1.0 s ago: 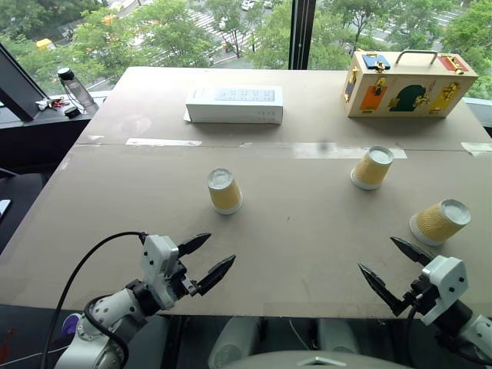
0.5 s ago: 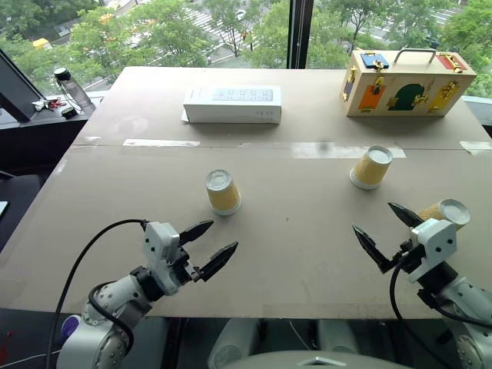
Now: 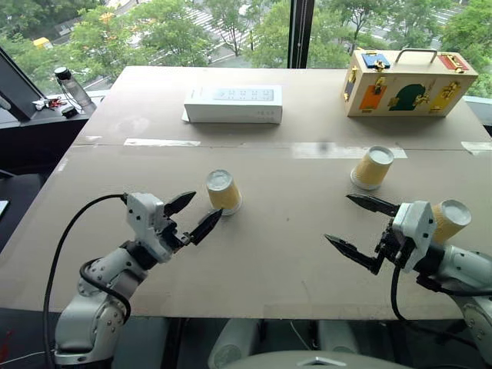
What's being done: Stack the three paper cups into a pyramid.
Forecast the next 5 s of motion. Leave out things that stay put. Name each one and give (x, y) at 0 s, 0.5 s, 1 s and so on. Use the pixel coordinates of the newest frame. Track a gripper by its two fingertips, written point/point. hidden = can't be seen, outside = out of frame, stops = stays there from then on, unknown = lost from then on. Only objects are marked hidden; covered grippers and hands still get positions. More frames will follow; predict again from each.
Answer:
yellow paper cup: (224, 192) (224, 192) (242, 184) (274, 181) stops
left gripper: (196, 192)/(224, 208) (207, 174)/(232, 189) (233, 166)/(250, 179) (269, 163)/(284, 178) (264, 160)/(280, 177) (259, 157)/(277, 176) (243, 156)/(262, 177) (265, 202)/(270, 243) (269, 215)/(272, 262) (268, 216)/(271, 264) (268, 219)/(271, 266)
right gripper: (324, 234)/(346, 195) (320, 238)/(341, 194) (321, 232)/(346, 193) (340, 251)/(370, 218) (352, 236)/(386, 205) (364, 221)/(402, 192) (395, 201)/(440, 178) (422, 210)/(466, 198) (426, 208)/(470, 199) (424, 204)/(468, 195) (431, 209)/(464, 204)

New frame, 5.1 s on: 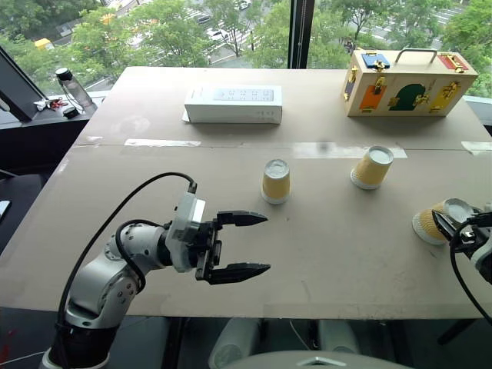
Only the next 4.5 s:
yellow paper cup: (442, 221) (378, 201) (325, 188) (308, 185) (304, 186) (304, 186) (304, 186) (302, 186) stops
yellow paper cup: (371, 168) (367, 166) (367, 166) (367, 166) (367, 166) (367, 166) (367, 166) (340, 141) (309, 136) (292, 151)
left gripper: (268, 219)/(271, 266) (258, 206)/(267, 248) (213, 209)/(229, 240) (199, 216)/(218, 244) (200, 215)/(219, 243) (212, 211)/(229, 243) (222, 211)/(238, 249) (206, 204)/(224, 237) (184, 207)/(203, 235) (171, 215)/(187, 244)
right gripper: (432, 210)/(464, 205) (373, 194)/(400, 181) (317, 184)/(338, 167) (299, 185)/(318, 163) (301, 185)/(322, 155) (336, 149)/(365, 126) (355, 155)/(381, 142) (330, 134)/(357, 119) (298, 131)/(324, 110) (279, 148)/(302, 123)

